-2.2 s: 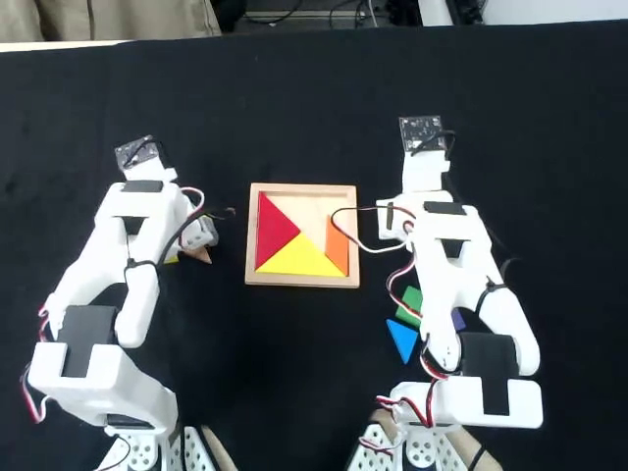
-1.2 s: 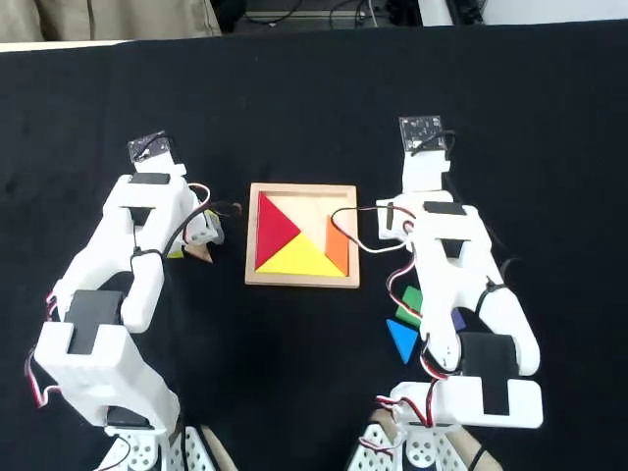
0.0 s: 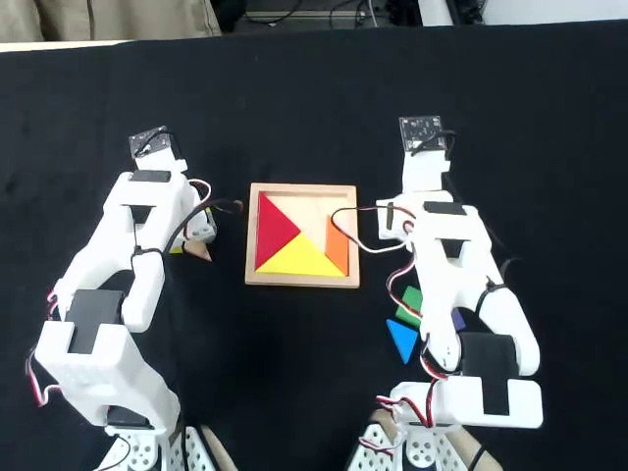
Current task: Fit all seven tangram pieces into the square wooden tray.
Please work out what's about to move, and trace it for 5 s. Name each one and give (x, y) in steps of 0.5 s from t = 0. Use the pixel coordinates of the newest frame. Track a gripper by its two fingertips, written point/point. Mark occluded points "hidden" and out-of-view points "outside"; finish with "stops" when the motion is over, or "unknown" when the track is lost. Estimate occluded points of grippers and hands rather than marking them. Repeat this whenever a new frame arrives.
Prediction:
small brown triangle: (197, 249) (231, 237) (304, 227) hidden hidden (317, 232) (318, 237) (319, 242) stops
left gripper: (181, 250)/(200, 239) (216, 234)/(237, 228) (291, 222)/(313, 220) (304, 230)/(326, 229) (300, 226)/(327, 226) (294, 212)/(323, 212) (289, 208)/(317, 208) (284, 205)/(312, 203) (277, 201)/(305, 199) (276, 203)/(303, 201) (281, 207)/(308, 205)
right gripper: (404, 238)/(416, 239) (413, 238)/(425, 239) (438, 238)/(449, 241) stops

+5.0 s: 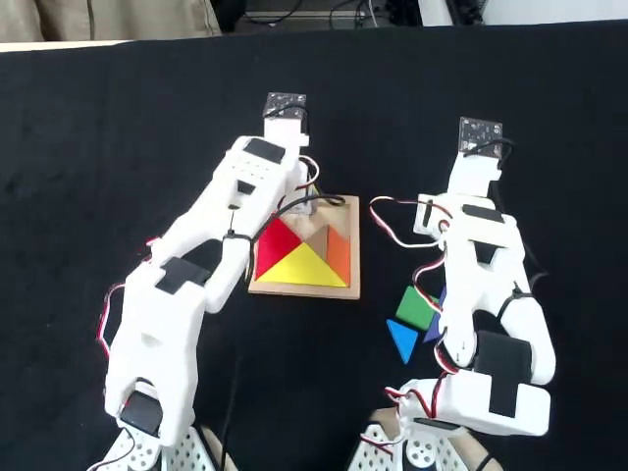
small brown triangle: (319, 243) (316, 237) (316, 236) (316, 235) (316, 235) (316, 235) (316, 235) (316, 234) stops
green square: (417, 308) (417, 308) (417, 308) (417, 308) (417, 308) (417, 308) hidden hidden hidden hidden (426, 241)
small blue triangle: (403, 339) (403, 339) (403, 339) (403, 339) (403, 339) (403, 339) (403, 339) (414, 326) (431, 306) (439, 270) (440, 273)
orange parallelogram: (339, 255) (337, 248) (336, 247) (336, 246) (336, 246) (336, 246) (336, 246) (336, 245) stops
left gripper: (281, 207)/(308, 205) (275, 199)/(303, 195) (269, 187)/(298, 182) (247, 182)/(276, 177) (172, 217)/(200, 210) (161, 285)/(187, 269) (155, 297)/(180, 282) (153, 302)/(178, 287) (153, 301)/(178, 287) (157, 301)/(182, 288) (158, 302)/(183, 289)
right gripper: (438, 238)/(449, 241) (438, 238)/(449, 241) (435, 238)/(447, 241) (435, 237)/(447, 240) (441, 243)/(453, 245) (442, 286)/(454, 283) (421, 316)/(432, 309) (418, 315)/(429, 306) (428, 292)/(439, 282) (444, 253)/(455, 243) (471, 282)/(481, 272)

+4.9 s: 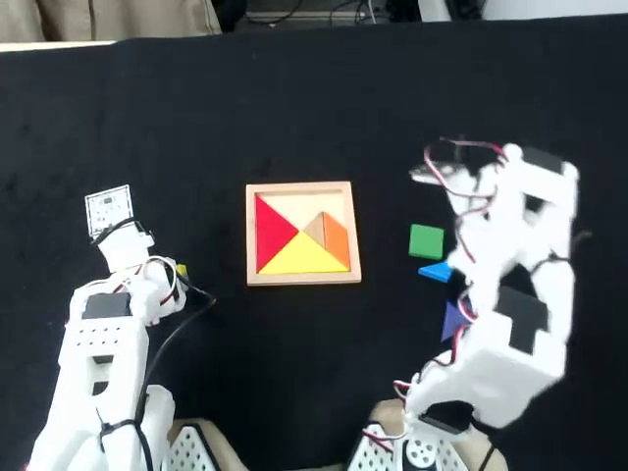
purple triangle: (456, 321) (456, 312) (420, 279) (409, 263) (408, 260) (408, 260) (408, 270) (408, 288) (408, 288) (408, 288) hidden
green square: (426, 241) (426, 241) (424, 237) (421, 221) (420, 217) (420, 217) (421, 226) (423, 244) (423, 244) (423, 244) hidden
small blue triangle: (440, 273) (442, 274) (428, 259) (423, 239) (423, 235) (423, 235) (423, 244) (424, 263) (424, 263) (424, 263) hidden
right gripper: (469, 275)/(479, 265) (478, 311)/(488, 301) (453, 274)/(463, 264) (446, 233)/(456, 224) (481, 231)/(492, 224) (487, 211)/(498, 207) (482, 207)/(493, 202) (494, 222)/(505, 215) (489, 223)/(500, 216) (425, 268)/(439, 257) (401, 300)/(421, 283)

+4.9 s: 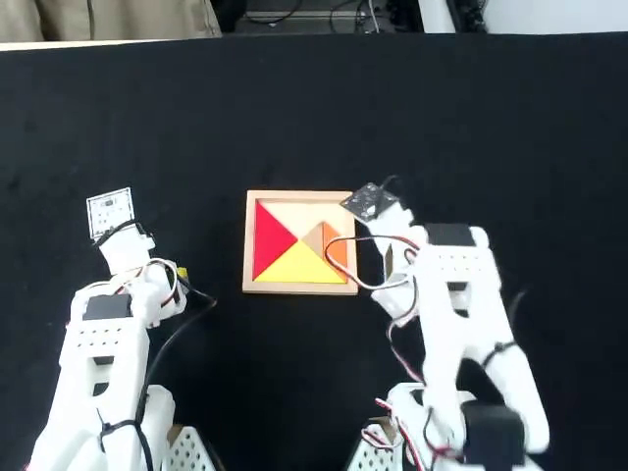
purple triangle: hidden (408, 288) (408, 288) (408, 288) (405, 286) (392, 251) (340, 201) (338, 202) (336, 205) (332, 210) (332, 213)
right gripper: (400, 302)/(420, 286) (401, 291)/(424, 272) (404, 292)/(427, 272) (403, 293)/(422, 277) (401, 291)/(418, 276) (388, 257)/(405, 242) (336, 208)/(352, 193) (331, 207)/(348, 193) (329, 210)/(345, 195) (324, 215)/(341, 200) (323, 217)/(341, 201)

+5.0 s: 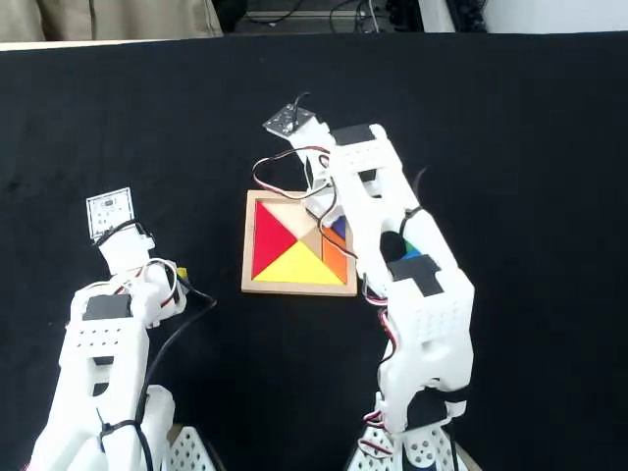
right gripper: (323, 217)/(341, 201) (323, 221)/(342, 203) (384, 201)/(405, 190) (393, 219)/(420, 207) (402, 237)/(435, 224) (405, 237)/(437, 226) (405, 236)/(436, 226) (405, 235)/(435, 227) (383, 227)/(412, 217) (329, 216)/(356, 202) (295, 222)/(320, 205)

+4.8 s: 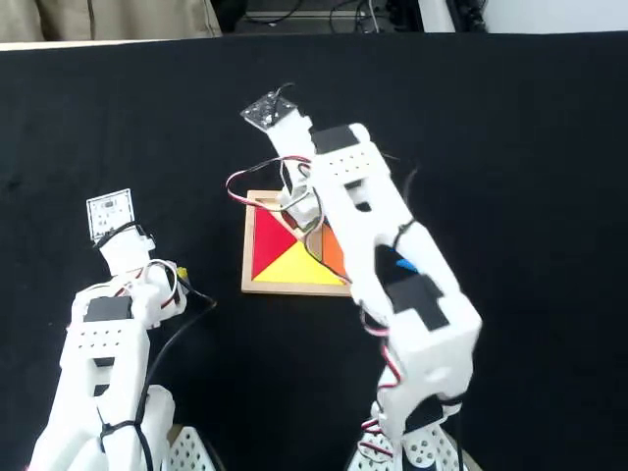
left gripper: (159, 303)/(184, 290) (164, 304)/(189, 292) (165, 304)/(189, 292) (165, 304)/(189, 292) (165, 304)/(189, 292) (165, 304)/(189, 292) (165, 304)/(189, 292) (165, 304)/(189, 292) (165, 304)/(189, 292) (165, 304)/(189, 292) (224, 302)/(251, 300)
right gripper: (297, 219)/(323, 202) (292, 225)/(318, 208) (290, 227)/(316, 209) (286, 230)/(312, 211) (286, 230)/(314, 210) (285, 226)/(313, 207) (282, 220)/(310, 201) (301, 217)/(328, 201) (350, 221)/(378, 207) (400, 225)/(428, 214) (471, 267)/(499, 269)

